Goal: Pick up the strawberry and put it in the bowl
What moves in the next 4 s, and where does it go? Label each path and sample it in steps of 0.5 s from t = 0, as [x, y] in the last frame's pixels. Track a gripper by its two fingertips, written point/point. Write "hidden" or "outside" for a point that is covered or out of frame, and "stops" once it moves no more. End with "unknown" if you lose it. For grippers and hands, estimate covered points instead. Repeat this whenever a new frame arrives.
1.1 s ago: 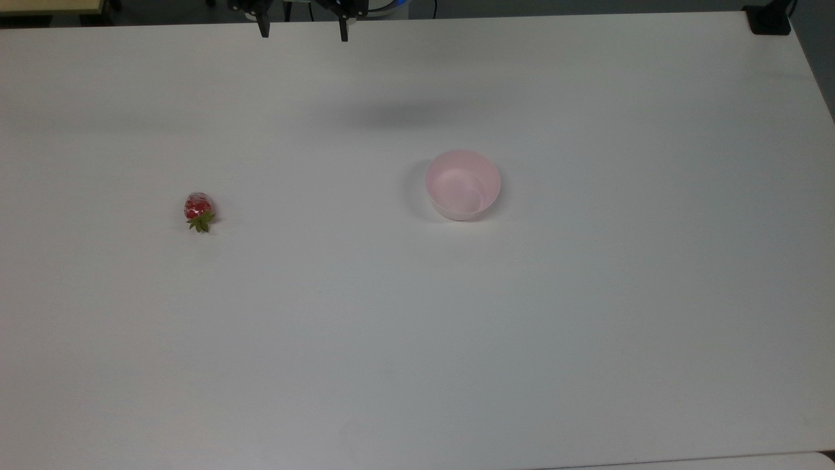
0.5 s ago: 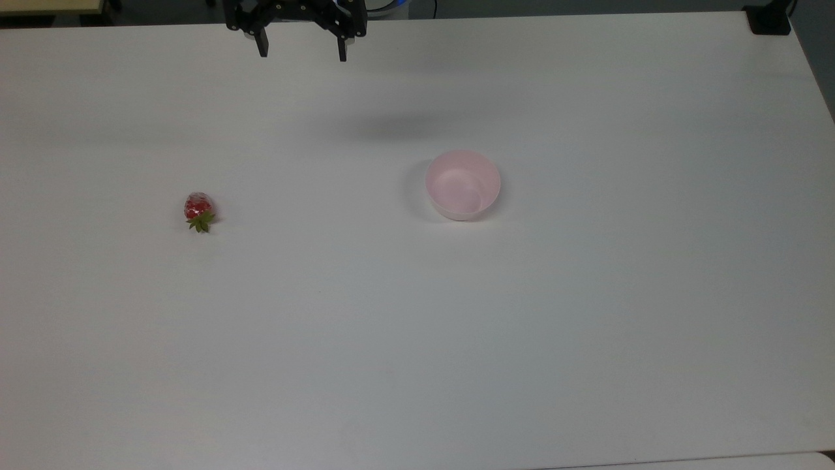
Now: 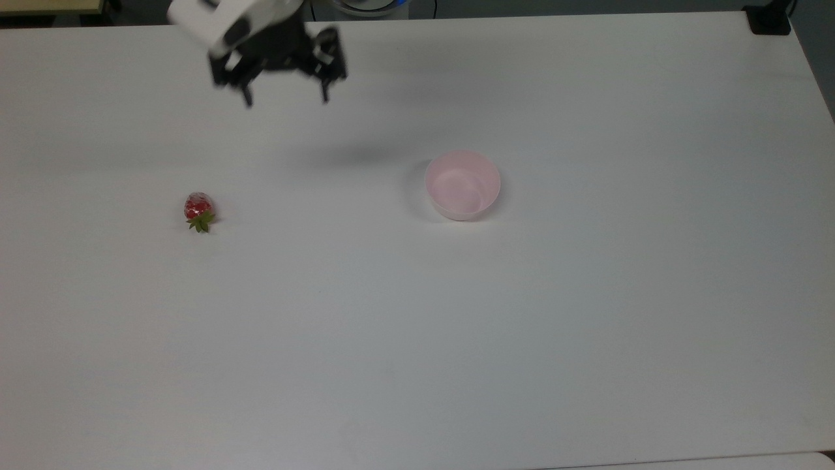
red strawberry: [200, 211] [200, 211] [200, 211] [200, 213] [189, 203] [238, 167] [363, 151] [440, 179] [469, 181]
gripper: [251, 105]/[320, 101] [198, 192]/[259, 186] [172, 209]/[230, 204] [185, 219]/[219, 215] [175, 217]/[201, 214] [198, 170]/[228, 166] [377, 154]/[405, 147] [438, 179]/[464, 172] [428, 196]/[480, 183]

